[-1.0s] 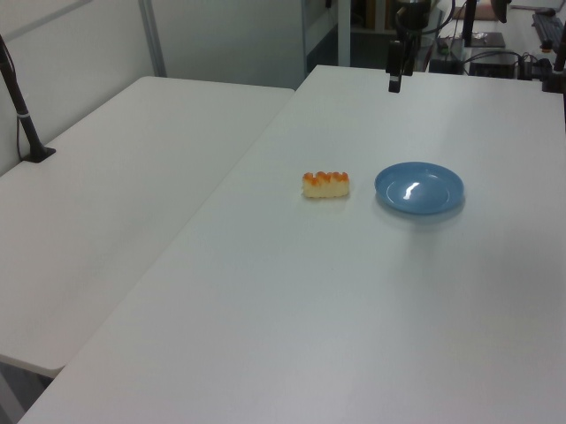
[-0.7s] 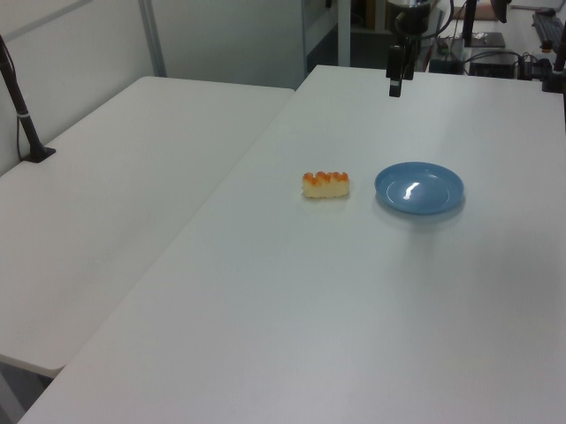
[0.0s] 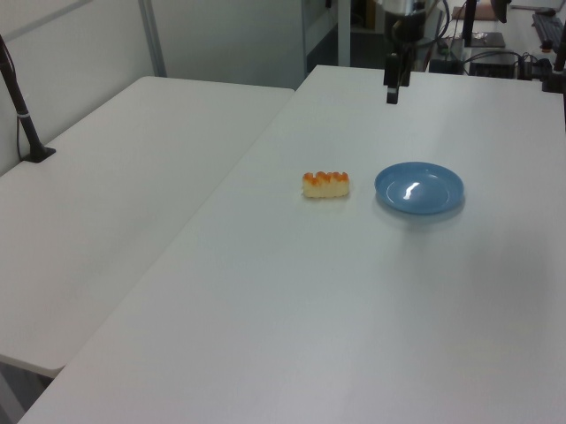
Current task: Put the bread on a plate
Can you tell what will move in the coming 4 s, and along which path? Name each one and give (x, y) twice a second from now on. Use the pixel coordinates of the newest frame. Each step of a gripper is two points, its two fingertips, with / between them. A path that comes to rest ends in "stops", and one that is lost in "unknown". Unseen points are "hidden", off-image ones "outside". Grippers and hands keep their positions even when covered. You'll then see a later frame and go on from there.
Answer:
yellow bread with orange top: (325, 185) (325, 185) (324, 185) (322, 185) (325, 176) (355, 150) (408, 151) (421, 168) (427, 178)
gripper: (404, 86)/(393, 103) (360, 130)/(350, 148) (331, 165)/(322, 186) (324, 174)/(318, 191) (320, 178)/(318, 182) (353, 144)/(353, 148) (408, 149)/(408, 154) (423, 164)/(424, 170) (423, 153)/(425, 172)

